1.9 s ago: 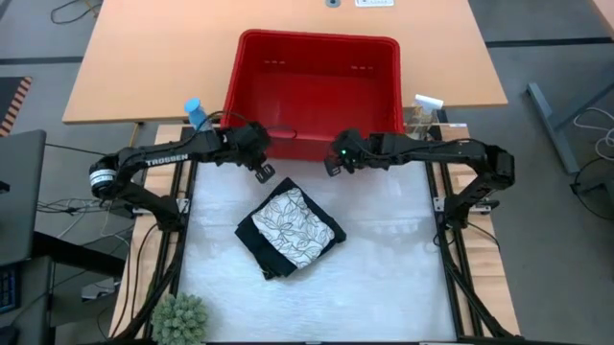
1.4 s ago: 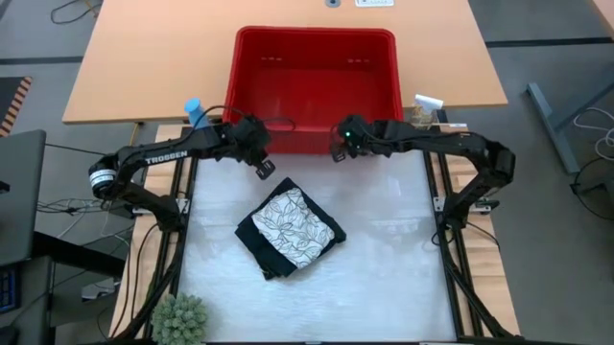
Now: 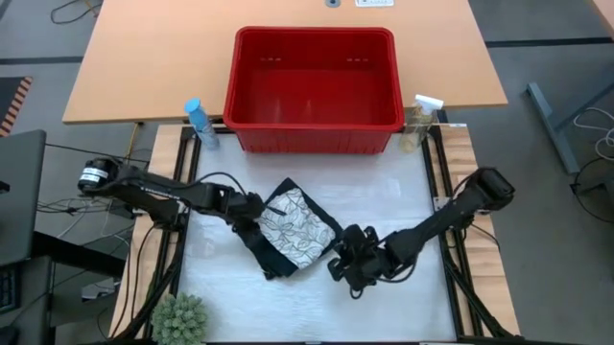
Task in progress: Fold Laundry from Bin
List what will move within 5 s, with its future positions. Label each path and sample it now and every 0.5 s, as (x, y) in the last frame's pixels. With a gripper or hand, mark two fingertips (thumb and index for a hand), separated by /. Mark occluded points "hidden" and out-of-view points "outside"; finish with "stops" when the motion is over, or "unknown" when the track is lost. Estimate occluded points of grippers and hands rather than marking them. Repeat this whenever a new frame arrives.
folded black garment: (291, 230) (307, 234) (307, 234) (307, 234) (307, 234) (307, 234) (307, 234) (307, 234) (305, 229) (303, 223) (302, 219)
white leaf-patterned cloth: (295, 227) (311, 230) (311, 230) (311, 230) (311, 230) (311, 230) (311, 230) (311, 230) (309, 222) (306, 212) (306, 208)
robot's left gripper: (255, 222)/(259, 230) (272, 226)/(275, 233) (271, 226)/(275, 233) (271, 226)/(275, 233) (271, 226)/(275, 233) (272, 221)/(276, 228) (272, 216)/(277, 222) (253, 244)/(255, 251) (261, 243)/(261, 244) (268, 236)/(268, 236) (276, 220)/(277, 222)
robot's right gripper: (333, 245)/(334, 245) (292, 252)/(292, 251) (289, 229)/(290, 228) (288, 213)/(289, 212) (288, 207)/(289, 206) (287, 208)/(288, 207) (288, 242)/(289, 242) (310, 281)/(309, 280) (325, 263)/(325, 263) (332, 246)/(332, 245) (333, 225)/(334, 223)

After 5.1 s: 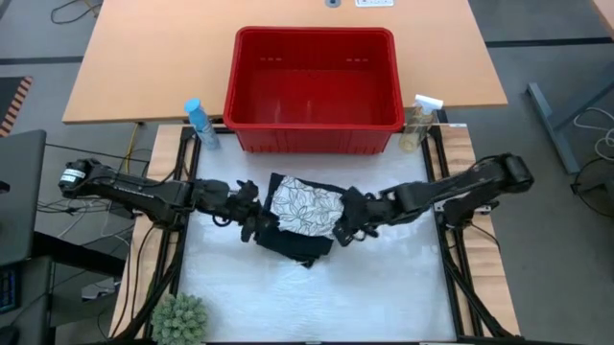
folded black garment: (302, 218) (302, 218) (301, 219) (299, 219) (298, 219) (297, 219) (297, 218) (303, 198) (311, 173) (319, 149) (311, 113)
white leaf-patterned cloth: (306, 208) (306, 208) (303, 208) (301, 208) (298, 208) (299, 207) (299, 206) (305, 186) (311, 162) (318, 137) (307, 100)
robot's left gripper: (279, 219)/(279, 223) (270, 196)/(274, 202) (256, 192)/(262, 195) (262, 195)/(269, 198) (269, 203)/(275, 206) (275, 209)/(280, 210) (282, 205)/(283, 204) (290, 194)/(291, 194) (303, 183)/(304, 183) (309, 141)/(310, 140) (291, 88)/(291, 86)
robot's right gripper: (334, 224)/(337, 222) (351, 222)/(361, 219) (339, 209)/(351, 214) (338, 205)/(349, 210) (319, 213)/(329, 220) (314, 218)/(321, 222) (311, 212)/(316, 213) (317, 199)/(322, 201) (321, 190)/(326, 191) (330, 139)/(335, 139) (317, 82)/(321, 85)

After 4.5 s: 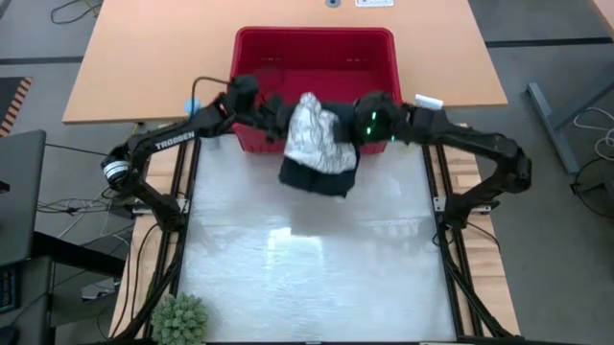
folded black garment: (319, 149) (311, 113) (302, 78) (309, 85) (315, 93) stops
white leaf-patterned cloth: (318, 137) (307, 100) (296, 63) (304, 72) (312, 80) stops
hand on the left: outside outside (263, 306)/(246, 303) (270, 291)/(256, 289) (278, 277)/(266, 275) (281, 265)/(268, 265) (279, 256)/(265, 258) (278, 246)/(264, 251) (253, 303)/(234, 299) outside outside
hand on the right: outside outside (319, 310)/(336, 304) (327, 294)/(346, 287) (335, 279)/(356, 270) (342, 268)/(365, 260) (351, 265)/(375, 258) (362, 270)/(385, 261) (427, 315)/(444, 307) outside outside
robot's left gripper: (309, 141)/(310, 140) (291, 88)/(291, 86) (290, 68)/(291, 66) (302, 95)/(304, 92) (297, 89)/(301, 84) (288, 87)/(293, 80) (283, 74)/(287, 66) (283, 50)/(287, 41) (293, 3)/outside outside (215, 37)/(216, 50)
robot's right gripper: (330, 139)/(335, 139) (317, 82)/(321, 85) (300, 61)/(304, 64) (313, 87)/(318, 88) (321, 85)/(334, 89) (326, 72)/(340, 76) (334, 70)/(348, 73) (338, 50)/(353, 51) (353, 18)/(362, 11) (409, 22)/(415, 3) (414, 64)/(418, 48)

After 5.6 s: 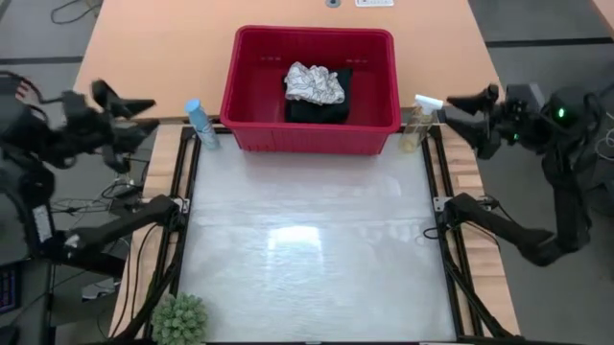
robot's left gripper: (150, 92)/(154, 109) (173, 131)/(171, 143) (200, 147)/(198, 157) (223, 160)/(223, 169) (237, 179)/(236, 190) (238, 183)/(239, 193) (242, 192)/(241, 202) stops
robot's right gripper: (442, 105)/(443, 86) (444, 130)/(441, 114) (436, 152)/(433, 136) (426, 164)/(420, 146) (401, 179)/(397, 162) (390, 184)/(389, 167) (387, 191)/(386, 174) stops

